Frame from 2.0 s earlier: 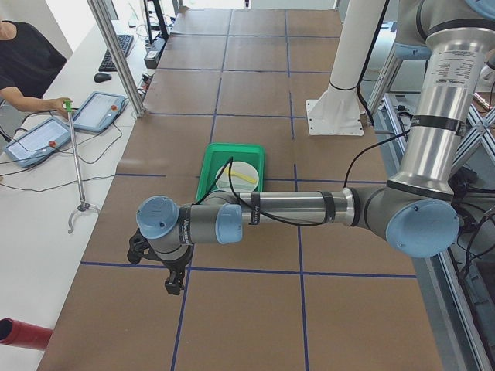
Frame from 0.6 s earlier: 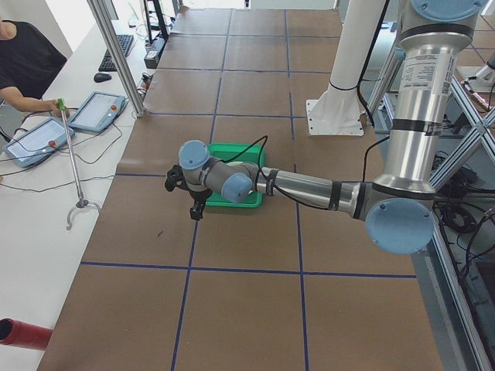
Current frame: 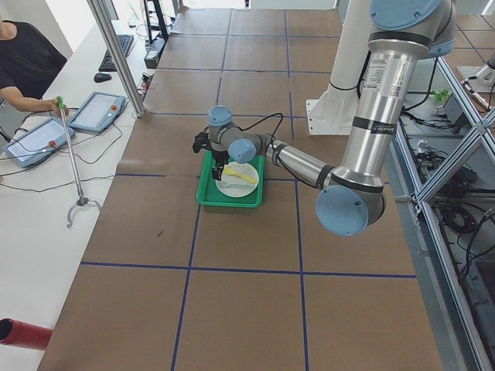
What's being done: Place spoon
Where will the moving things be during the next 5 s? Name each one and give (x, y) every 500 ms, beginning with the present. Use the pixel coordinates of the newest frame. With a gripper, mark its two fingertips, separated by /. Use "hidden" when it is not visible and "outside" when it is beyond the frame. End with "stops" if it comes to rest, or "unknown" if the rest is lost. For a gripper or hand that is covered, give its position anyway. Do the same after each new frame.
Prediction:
yellow spoon: (241, 175) (241, 175) (241, 175) (241, 175) (241, 175) (241, 175) (241, 175) (242, 170) (242, 165) (240, 160) (238, 155)
robot gripper: (216, 180)/(219, 178) (225, 179)/(228, 176) (228, 179)/(231, 176) (229, 180)/(232, 177) (230, 180)/(233, 177) (232, 179)/(234, 176) (233, 178)/(235, 175) (235, 173)/(238, 170) (237, 168)/(239, 165) (236, 163)/(237, 160) (234, 157)/(235, 154)

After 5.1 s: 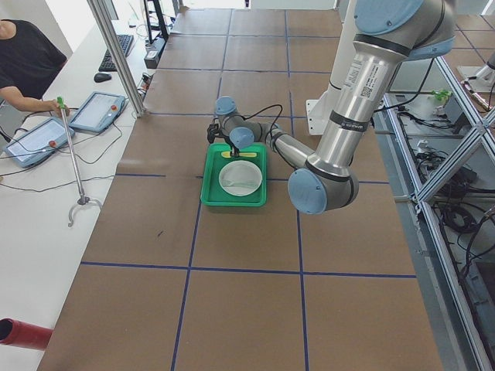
robot gripper: (234, 157)/(235, 154) (235, 158)/(235, 154) (235, 159)/(236, 154) (227, 156)/(229, 152) (209, 183)/(212, 179) (190, 217)/(193, 213) (171, 251)/(175, 248) (182, 280)/(186, 276) (194, 293)/(196, 290) (202, 291)/(204, 288) (209, 290)/(211, 286)

